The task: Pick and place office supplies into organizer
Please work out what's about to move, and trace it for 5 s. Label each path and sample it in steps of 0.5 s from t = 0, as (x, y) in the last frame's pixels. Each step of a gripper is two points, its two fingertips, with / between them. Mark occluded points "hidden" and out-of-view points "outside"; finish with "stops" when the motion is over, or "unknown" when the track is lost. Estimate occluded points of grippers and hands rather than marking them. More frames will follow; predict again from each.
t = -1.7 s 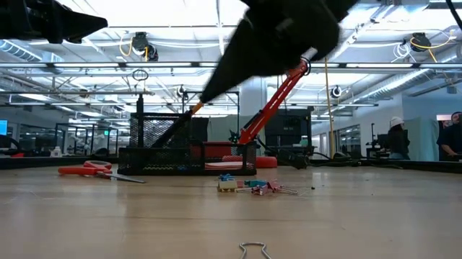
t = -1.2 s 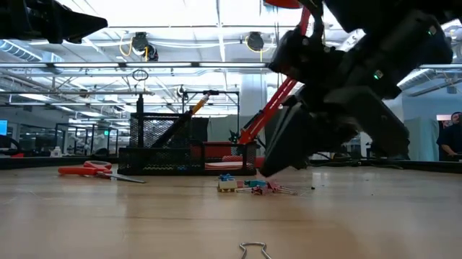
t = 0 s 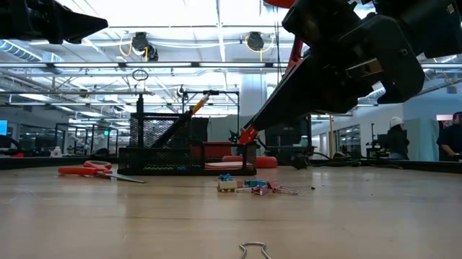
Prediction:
blue binder clip: (226, 178) (226, 178) (226, 178) (226, 178) (226, 178) (239, 178) (243, 178) (256, 180) (272, 181) (300, 183) (354, 185)
robot's right gripper: (254, 121)/(254, 121) (249, 115)/(249, 115) (249, 156)/(249, 156) (222, 134)/(223, 134) (206, 152)/(209, 152) (232, 192)/(233, 191) (291, 182)/(291, 182) (232, 142)/(232, 142) (244, 182)/(244, 182) (304, 196)/(304, 196) (342, 180)/(342, 180)

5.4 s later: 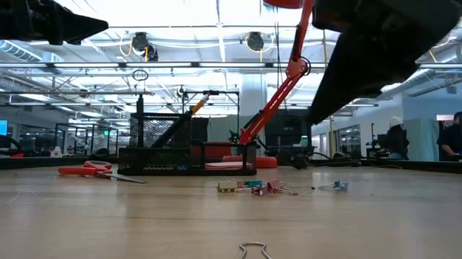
blue binder clip: (339, 186) (339, 186) (339, 186) (339, 186) (339, 186) (338, 186) (335, 186) (327, 185) (317, 184) stops
black binder clip: (336, 183) (336, 183) (336, 183) hidden hidden (326, 183) stops
robot's right gripper: (309, 118)/(309, 120) (336, 138)/(342, 146) (328, 141)/(332, 143) (318, 146)/(327, 148) (333, 200)/(341, 192) (360, 213)/(363, 206) (366, 215)/(367, 210) (357, 209)/(357, 208) (342, 134)/(334, 131) (330, 147)/(305, 144) (331, 160)/(303, 158)

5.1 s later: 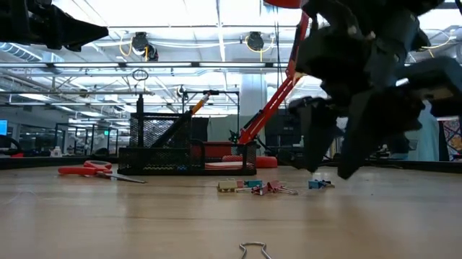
blue binder clip: (317, 184) (317, 184) (317, 184) (317, 184) (317, 184) (318, 184) (257, 140) (180, 102) (161, 120) (151, 149) (169, 160)
robot's right gripper: (335, 169)/(307, 167) (325, 180)/(299, 177) (349, 212)/(325, 210) (356, 210)/(332, 207) (349, 212)/(334, 209) (326, 189)/(319, 189) (242, 69)/(240, 72) (176, 95)/(178, 95) (167, 116)/(170, 115) (169, 134)/(173, 132) (168, 135)/(175, 132)

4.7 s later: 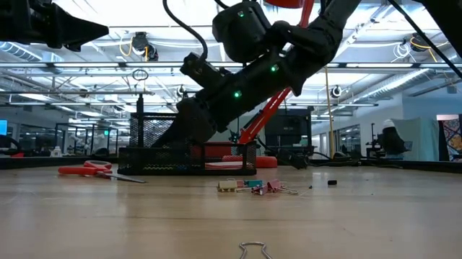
blue binder clip: (151, 150) (180, 168) stops
pink binder clip: (239, 184) (239, 184) (239, 184) (239, 184) (239, 184) (239, 184) (268, 184) (298, 184) (327, 185) (356, 195) (383, 200)
robot's right gripper: (169, 134)/(173, 133) (166, 129)/(174, 126) (190, 61)/(192, 62) (242, 119)/(242, 119) (238, 140)/(238, 140) (228, 175)/(228, 175) (249, 195)/(249, 195) (299, 222)/(299, 222) (357, 219)/(357, 219) (378, 233)/(378, 233) (381, 225)/(380, 225)

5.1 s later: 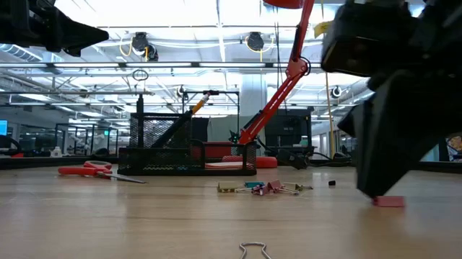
pink binder clip: (388, 201) (378, 196) (378, 196) (378, 196) (378, 196) (378, 196) (378, 196) (376, 196) (366, 198) (359, 197) (355, 196)
robot's left gripper: (109, 36)/(108, 35) (109, 36)/(108, 35) (109, 36)/(108, 35) (109, 38)/(108, 37) (109, 36)/(108, 35) (109, 42)/(107, 41) (108, 43)/(107, 42) (108, 43)/(107, 42) (108, 44)/(107, 43) stops
robot's right gripper: (378, 213)/(375, 213) (357, 141)/(348, 148) outside/(397, 144) (429, 172)/(370, 159) (408, 161)/(344, 143) (404, 182)/(339, 159) (423, 193)/(349, 177) (418, 185)/(358, 180) (405, 215)/(350, 211) (409, 215)/(357, 210) (403, 196)/(338, 186)

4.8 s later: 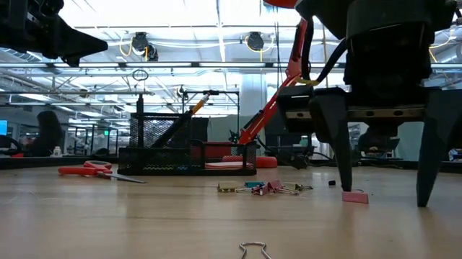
pink binder clip: (355, 196) (355, 196) (355, 196) (355, 196) (356, 197) (329, 168) (224, 86) (171, 95) (159, 130) (152, 151) hidden
robot's right gripper: (415, 206)/(349, 195) (361, 170)/(308, 163) (365, 203)/(310, 195) (390, 219)/(336, 214) (370, 216)/(348, 214) (325, 182)/(310, 180) (227, 86)/(221, 85) (173, 91)/(172, 91) (160, 132)/(161, 131) (165, 139)/(168, 137) (160, 103)/(163, 102)

